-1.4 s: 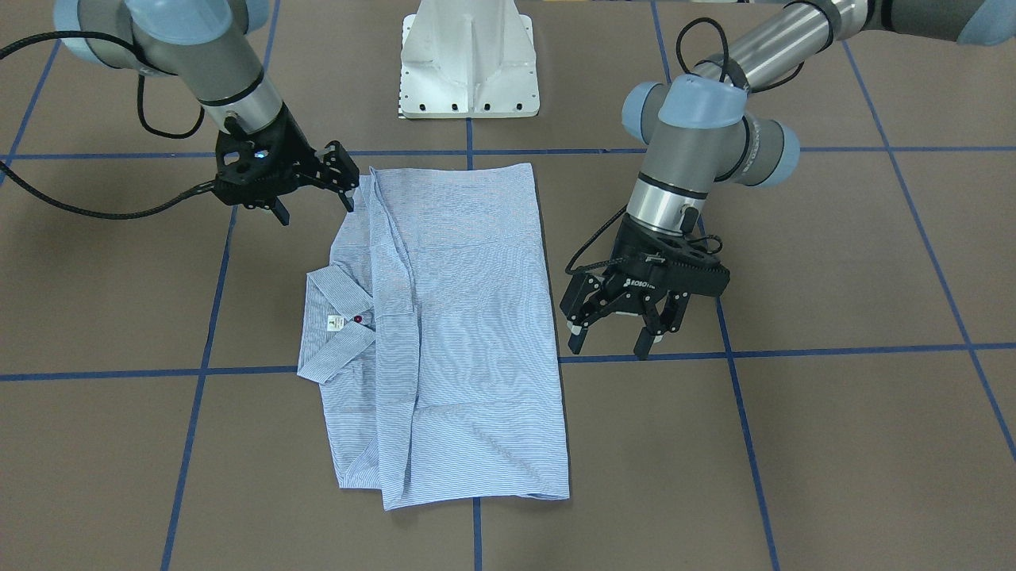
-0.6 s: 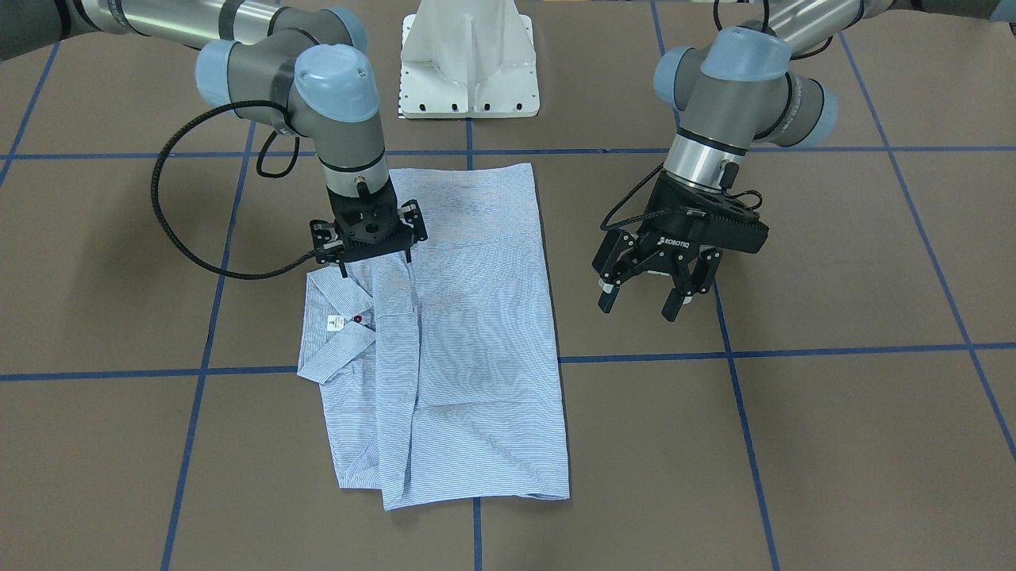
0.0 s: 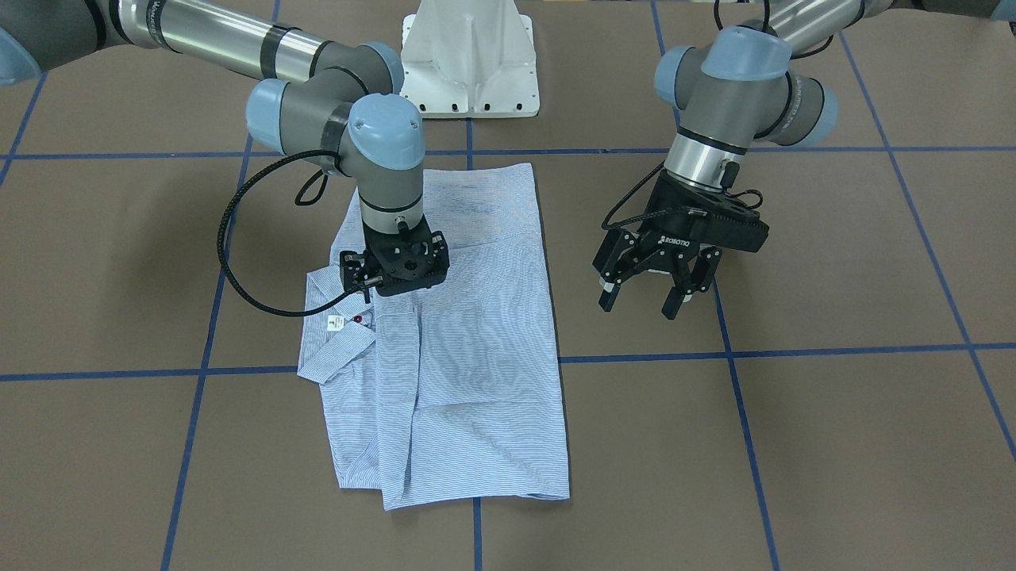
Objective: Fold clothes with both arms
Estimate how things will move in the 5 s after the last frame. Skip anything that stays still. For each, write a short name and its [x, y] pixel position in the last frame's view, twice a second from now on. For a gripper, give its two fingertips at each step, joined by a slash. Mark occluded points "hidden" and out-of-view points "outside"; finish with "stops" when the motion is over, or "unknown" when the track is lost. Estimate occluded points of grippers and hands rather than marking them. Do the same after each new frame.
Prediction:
robot's left gripper: [664, 318]/[606, 310] [662, 318]/[604, 310] [661, 319]/[604, 312] [660, 318]/[603, 311] [655, 316]/[599, 310] [647, 313]/[591, 306] [643, 312]/[588, 305] [636, 306]/[580, 298] [634, 303]/[578, 295] [626, 292]/[572, 284] [588, 255]/[540, 249]
robot's right gripper: [425, 285]/[370, 299] [418, 295]/[364, 308] [416, 302]/[362, 314] [417, 306]/[363, 319] [409, 303]/[354, 317] [394, 299]/[339, 312] [370, 308]/[312, 320] [336, 313]/[276, 323] [320, 308]/[259, 318] [331, 271]/[269, 284] [343, 244]/[284, 254]

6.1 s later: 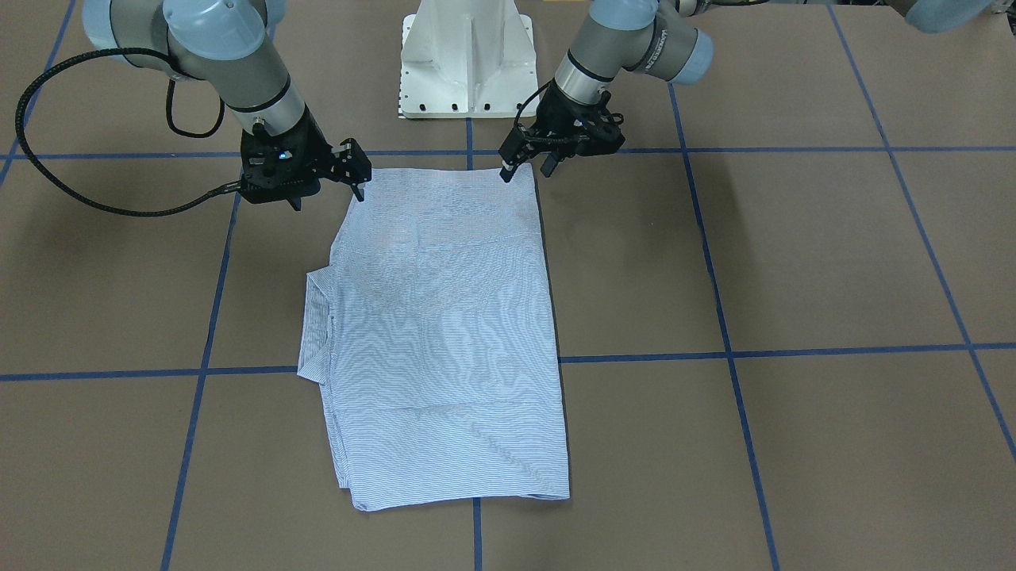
robot's left gripper: [542, 175]/[505, 180] [540, 172]/[505, 179] [532, 168]/[500, 174] [531, 168]/[500, 174] [528, 170]/[501, 175] [523, 172]/[506, 175] [516, 173]/[514, 174] [511, 162]/[510, 162] stops
robot's right gripper: [361, 198]/[304, 207] [363, 197]/[306, 206] [363, 197]/[306, 206] [362, 197]/[305, 206] [361, 198]/[304, 207] [360, 199]/[303, 208] [359, 199]/[301, 208] [368, 195]/[313, 196] [388, 183]/[337, 174] [392, 175]/[344, 163] [393, 178]/[346, 166]

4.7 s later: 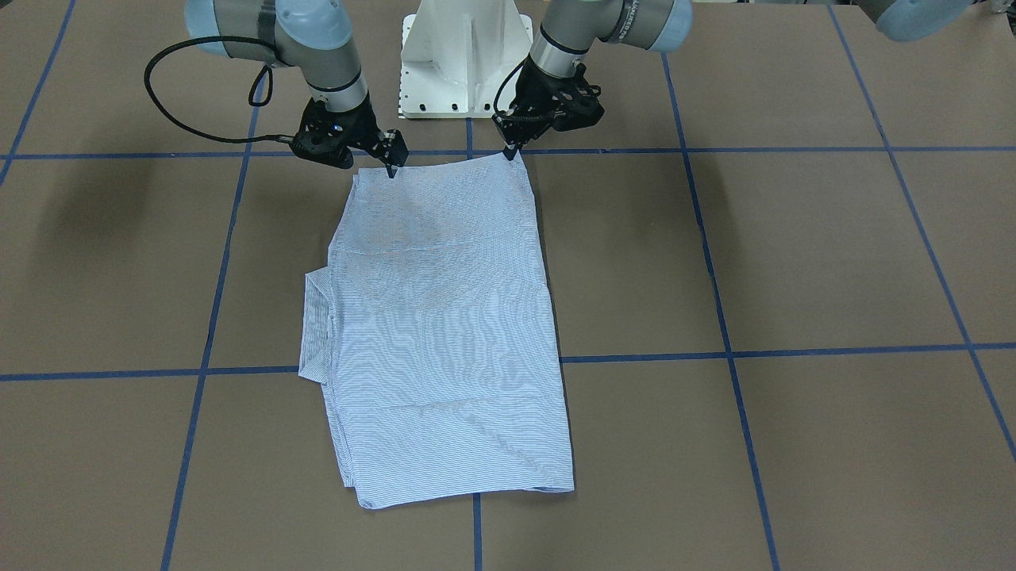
robot's right gripper: [392, 175]/[345, 163] [393, 179]/[346, 167] [392, 182]/[347, 170] [389, 183]/[354, 174] [383, 184]/[361, 178] [381, 183]/[363, 179] [381, 184]/[360, 179] [380, 185]/[356, 178] [378, 184]/[360, 180] [370, 182]/[370, 182] [373, 179]/[372, 178]

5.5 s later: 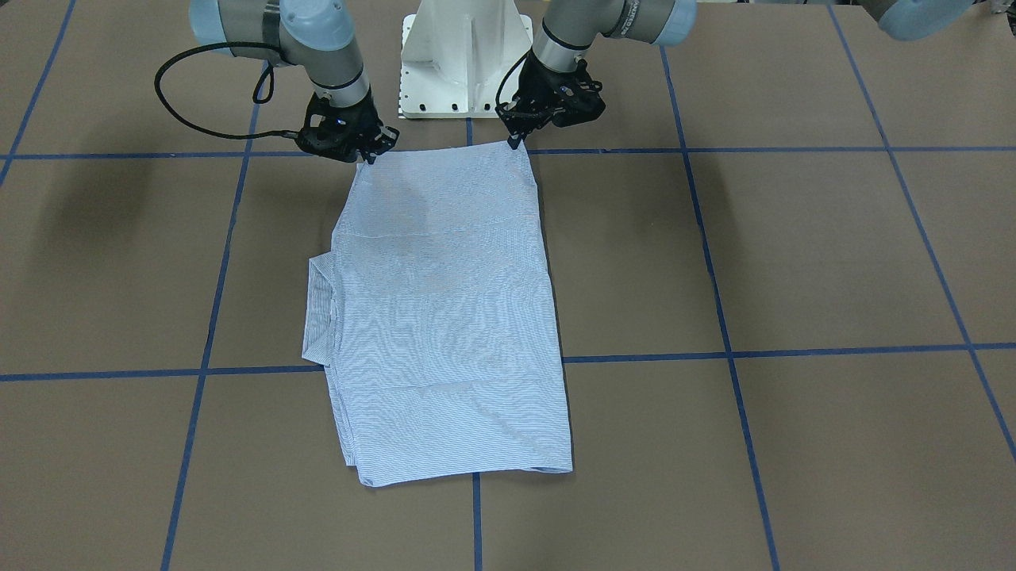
light blue striped shirt: [444, 311] [439, 295] [433, 282] [433, 303] [434, 319] [435, 328] [434, 345] [432, 365] stops
robot's left gripper: [512, 148]/[511, 148] [505, 122]/[504, 122] [499, 117]/[498, 117] [506, 166]/[505, 166] [507, 250]/[506, 250] [512, 269]/[511, 269] [509, 310]/[508, 310] [531, 336]/[530, 336] [529, 353]/[527, 353] [519, 377]/[518, 377] [525, 381]/[524, 381]
robot's right gripper: [372, 162]/[371, 162] [365, 132]/[365, 132] [365, 148]/[364, 148] [363, 190]/[363, 190] [348, 236]/[347, 236] [352, 290]/[351, 290] [349, 319]/[348, 319] [347, 338]/[347, 337] [348, 358]/[347, 358] [351, 377]/[350, 377] [350, 383]/[349, 383]

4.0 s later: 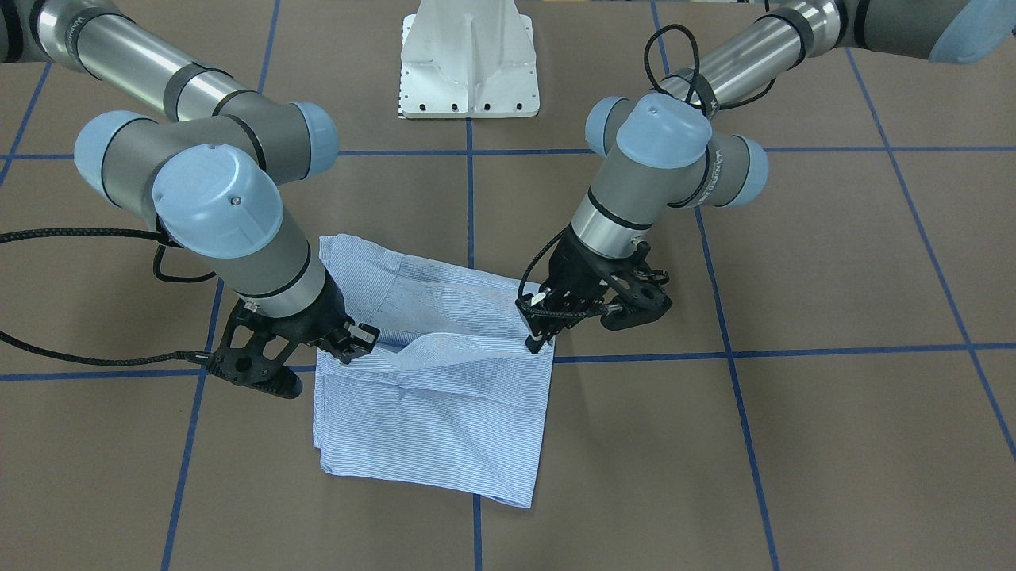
robot's left gripper: [527, 354]/[526, 355] [519, 377]/[518, 378] [525, 381]/[524, 381] [530, 382]/[526, 384] [545, 394]/[537, 397] [564, 397]/[549, 402] [581, 374]/[533, 391] [579, 371]/[530, 388] stops
robot's right gripper: [348, 359]/[348, 358] [351, 377]/[350, 377] [350, 383]/[349, 383] [360, 390]/[341, 385] [372, 395]/[312, 383] [377, 382]/[313, 374] [376, 364]/[316, 369] [370, 368]/[312, 376] [370, 374]/[319, 382] [372, 367]/[334, 374] [361, 369]/[341, 372]

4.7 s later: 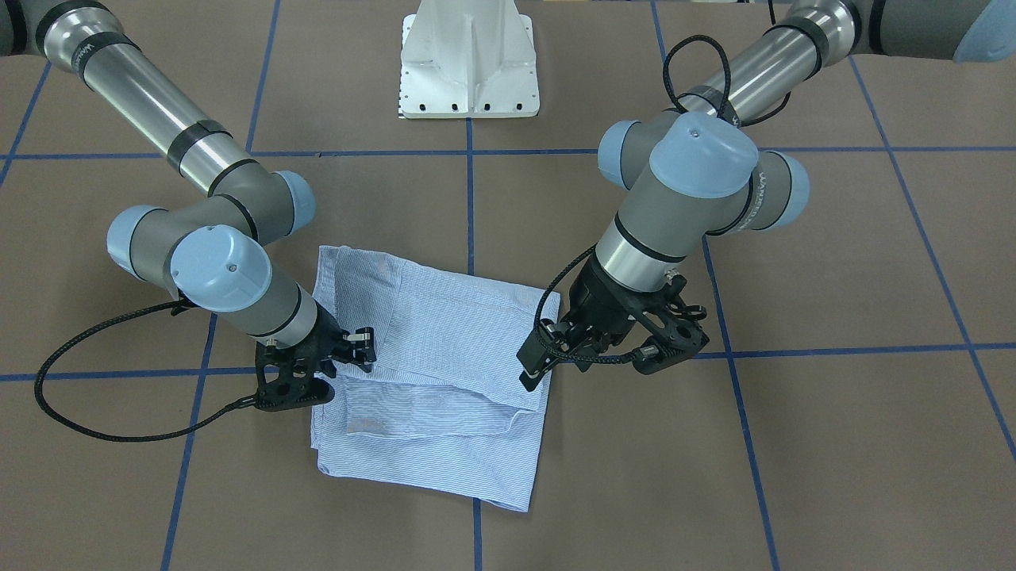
light blue striped shirt: [432, 377] [431, 379] [431, 380] [428, 383] [421, 392] stops
robot's left gripper: [576, 368]/[527, 384] [574, 366]/[524, 382] [573, 365]/[523, 381] [573, 365]/[524, 380] [573, 364]/[524, 380] [574, 364]/[525, 380] [600, 344]/[549, 356] [703, 321]/[646, 318] [867, 307]/[803, 303] outside/[957, 300] outside/[1000, 299]
robot's right gripper: [369, 367]/[335, 373] [353, 371]/[345, 372] [349, 372]/[344, 373] [339, 386]/[337, 386] [328, 414]/[327, 415] [338, 418]/[319, 420] [334, 407]/[276, 416] [227, 381]/[157, 389] [68, 359]/outside outside outside

